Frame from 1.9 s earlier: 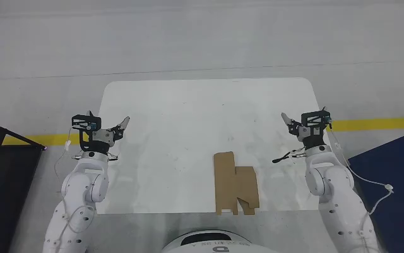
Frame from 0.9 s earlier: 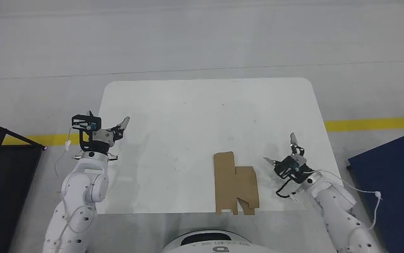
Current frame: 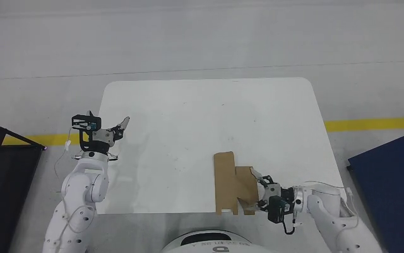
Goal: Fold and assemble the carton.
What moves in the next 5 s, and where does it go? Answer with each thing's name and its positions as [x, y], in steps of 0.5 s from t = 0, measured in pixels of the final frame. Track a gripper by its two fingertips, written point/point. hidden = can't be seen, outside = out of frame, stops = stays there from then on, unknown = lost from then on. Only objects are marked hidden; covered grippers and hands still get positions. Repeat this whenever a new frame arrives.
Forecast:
brown cardboard carton: [234, 183] [233, 182] [233, 181] [232, 178] [233, 174] [231, 174] [231, 174] [231, 174] [232, 170] [233, 164] [237, 156]
robot's right gripper: [245, 210]/[248, 170] [241, 191]/[253, 156] [241, 203]/[249, 165] [246, 182]/[261, 150] [248, 179]/[260, 150] [247, 177]/[256, 154] [262, 197]/[273, 167] [255, 193]/[262, 167] [250, 187]/[253, 169] [248, 172]/[248, 172] [256, 163]/[256, 163]

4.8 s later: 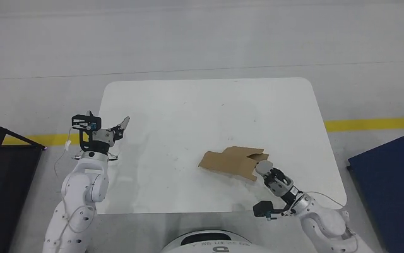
brown cardboard carton: [234, 161] [241, 149] [249, 137] [249, 140] [242, 141] [234, 129] [226, 123] [222, 117] [204, 102] [186, 92] [194, 105]
robot's left gripper: [89, 113]/[131, 119] [136, 111]/[171, 137] [188, 125]/[201, 160] [212, 135]/[221, 166] [228, 146]/[228, 147] [219, 135]/[219, 135] [213, 133]/[213, 134] [205, 124]/[205, 124] [189, 117]/[189, 117] [173, 112]/[172, 112] [173, 114]/[172, 114]
robot's right gripper: [256, 163]/[256, 163] [271, 143]/[271, 143] [272, 139]/[272, 139] [271, 143]/[271, 143] [260, 152]/[260, 152] [258, 151]/[269, 148] [237, 170]/[268, 147] [240, 178]/[270, 147] [240, 178]/[270, 147] [240, 178]/[270, 147] [237, 181]/[265, 146]

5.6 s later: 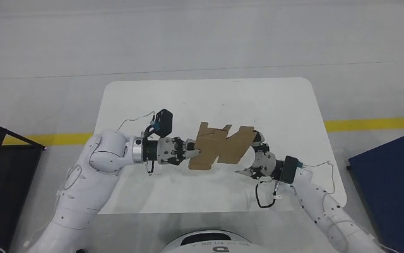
brown cardboard carton: [221, 145] [226, 144] [227, 134] [225, 115] [239, 101] [257, 74] [256, 90] [255, 106] [259, 91] [246, 71] [221, 62]
robot's left gripper: [202, 151]/[202, 151] [203, 155]/[203, 156] [159, 106]/[163, 135] [151, 104]/[154, 135] [151, 104]/[154, 135] [151, 104]/[154, 135] [151, 104]/[154, 135] [151, 104]/[154, 135] [151, 104]/[154, 135] [177, 97]/[160, 125] [204, 91]/[180, 115]
robot's right gripper: [236, 174]/[250, 131] [231, 162]/[236, 141] [243, 139]/[243, 139] [237, 129]/[238, 129] [244, 118]/[244, 118] [265, 103]/[265, 104] [266, 103]/[266, 103] [265, 125]/[265, 125] [292, 114]/[293, 113] [261, 89]/[261, 88] [234, 81]/[234, 81]

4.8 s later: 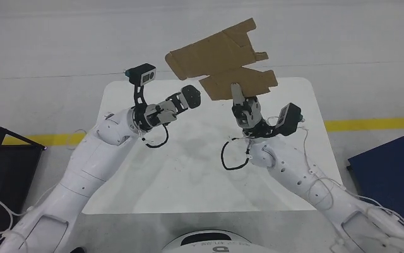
brown cardboard carton: [223, 63] [219, 61] [214, 60] [217, 57] [208, 62] [205, 63] [195, 64] [185, 64] [183, 68] [186, 74] [182, 72]
robot's left gripper: [199, 93]/[174, 117] [207, 92]/[193, 118] [205, 94]/[204, 97] [203, 90]/[199, 100] [200, 85]/[193, 106] [202, 89]/[201, 91] [195, 90]/[195, 90] [180, 82]/[180, 82] [186, 88]/[186, 88] [183, 86]/[183, 86] [173, 82]/[173, 82]
robot's right gripper: [235, 82]/[235, 82] [230, 80]/[230, 80] [226, 75]/[226, 75] [227, 73]/[227, 73] [217, 78]/[217, 77] [212, 80]/[212, 80] [235, 78]/[237, 68] [247, 81]/[255, 59] [217, 45]/[248, 17] [184, 52]/[217, 26] [178, 75]/[208, 49]

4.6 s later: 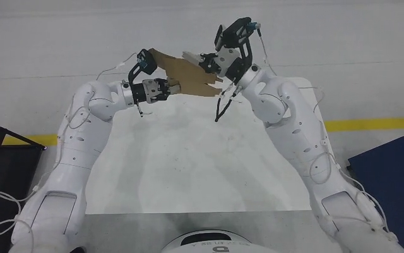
brown cardboard carton: [187, 75] [181, 71] [175, 68] [174, 66] [172, 63] [170, 65] [170, 67] [174, 68] [170, 65] [172, 64] [172, 69]
robot's left gripper: [182, 86]/[182, 86] [171, 78]/[171, 79] [165, 72]/[165, 73] [166, 64]/[167, 65] [164, 63]/[164, 63] [163, 62]/[163, 63] [166, 63]/[166, 63] [168, 65]/[168, 65] [165, 59]/[165, 59] [164, 62]/[164, 62] [164, 64]/[164, 64]
robot's right gripper: [182, 55]/[214, 30] [178, 74]/[208, 46] [161, 55]/[191, 23] [159, 76]/[179, 56] [165, 71]/[186, 39] [155, 87]/[177, 55] [160, 81]/[183, 50] [176, 63]/[203, 34] [166, 94]/[186, 58] [171, 70]/[203, 32] [185, 65]/[217, 36]

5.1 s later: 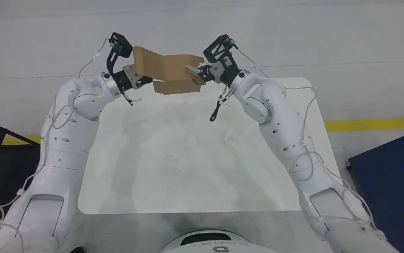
brown cardboard carton: [172, 71] [169, 71] [168, 71] [168, 71] [168, 71] [168, 71] [168, 71] [171, 73] [182, 77] [195, 80] [199, 79]
robot's left gripper: [164, 64]/[164, 64] [163, 64]/[163, 65] [160, 64]/[161, 64] [160, 64]/[161, 64] [160, 64]/[161, 64] [160, 64]/[161, 64] [160, 64]/[161, 64] [161, 64]/[161, 64] [179, 70]/[179, 70] [192, 77]/[192, 77] [196, 77]/[196, 77]
robot's right gripper: [185, 69]/[216, 40] [179, 67]/[210, 40] [178, 63]/[210, 34] [178, 63]/[210, 34] [178, 63]/[210, 34] [178, 63]/[210, 34] [178, 63]/[210, 34] [179, 65]/[210, 36] [220, 61]/[230, 46] [231, 62]/[236, 45] [244, 55]/[244, 36]

